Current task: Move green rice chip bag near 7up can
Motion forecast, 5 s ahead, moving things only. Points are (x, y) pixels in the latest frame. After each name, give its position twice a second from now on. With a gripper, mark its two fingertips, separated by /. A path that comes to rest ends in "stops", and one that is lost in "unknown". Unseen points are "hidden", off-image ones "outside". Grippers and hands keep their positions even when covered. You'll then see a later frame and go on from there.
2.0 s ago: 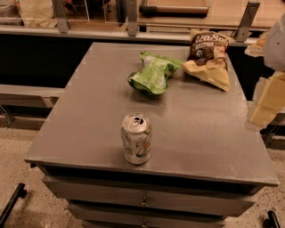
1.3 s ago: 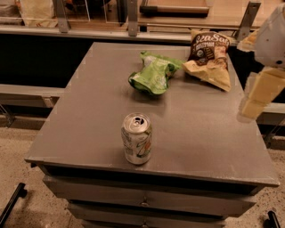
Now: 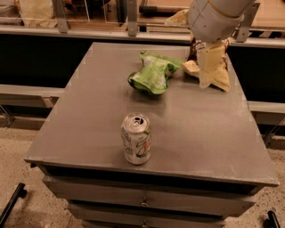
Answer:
green rice chip bag: (155, 73) (155, 73) (155, 73) (155, 73) (155, 73) (154, 73) (153, 74) (156, 73) (162, 69) (169, 67) (176, 64)
robot gripper with yellow fingers: (166, 23)/(204, 86) (164, 26)/(206, 86) (159, 30)/(204, 82) (151, 40)/(195, 83) (141, 51)/(187, 87) (135, 60)/(179, 91) (134, 73)/(165, 96) (141, 75)/(164, 94) (148, 70)/(163, 90) (156, 65)/(169, 87) (164, 59)/(175, 85)

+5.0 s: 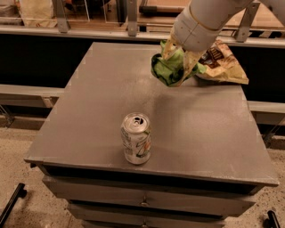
green rice chip bag: (176, 64) (167, 67) (165, 72) (165, 77) (160, 84) (157, 89) (153, 93) (151, 95) (147, 98) (144, 101) (145, 102)
robot gripper with yellow fingers: (164, 59)/(175, 85) (159, 66)/(174, 83) (157, 72)/(174, 85) (158, 78)/(175, 90) (153, 85)/(171, 97) (150, 90)/(169, 102) (147, 94)/(166, 106) (145, 98)/(164, 107) (140, 98)/(162, 108) (135, 93)/(164, 108) (131, 78)/(176, 112)

